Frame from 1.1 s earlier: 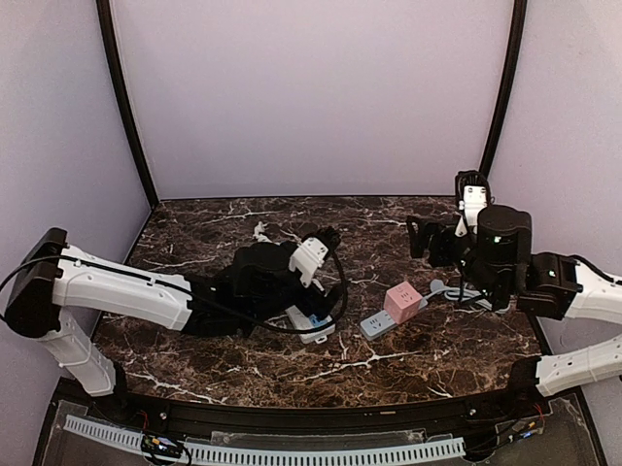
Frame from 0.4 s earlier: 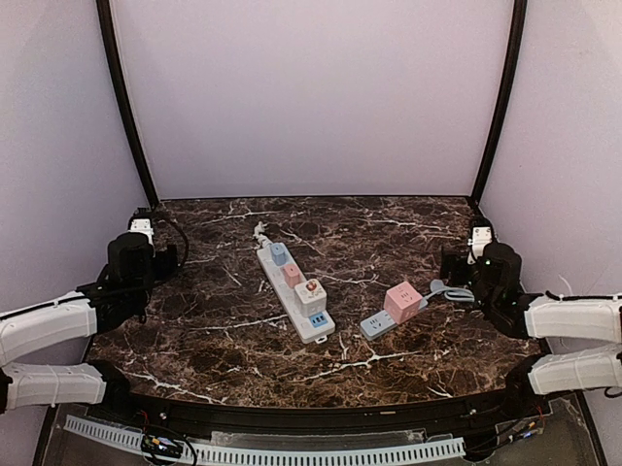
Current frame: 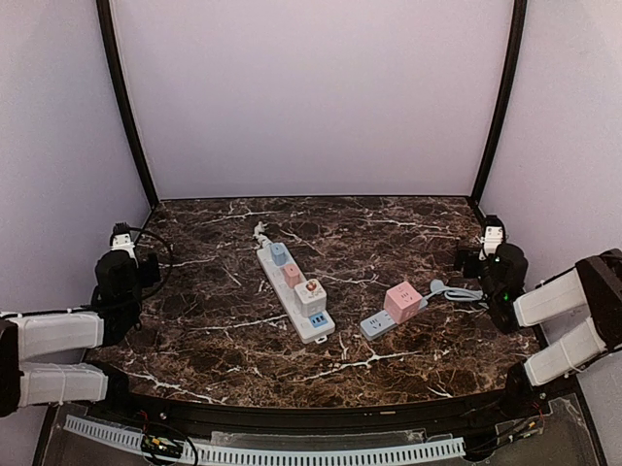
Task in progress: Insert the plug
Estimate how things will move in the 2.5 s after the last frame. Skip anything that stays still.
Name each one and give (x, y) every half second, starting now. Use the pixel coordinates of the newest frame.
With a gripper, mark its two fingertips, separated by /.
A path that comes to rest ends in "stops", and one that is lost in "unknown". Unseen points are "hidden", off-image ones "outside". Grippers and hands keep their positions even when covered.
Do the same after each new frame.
left gripper: (156, 272)/(153, 255) (164, 270)/(161, 253) (169, 267)/(167, 250) stops

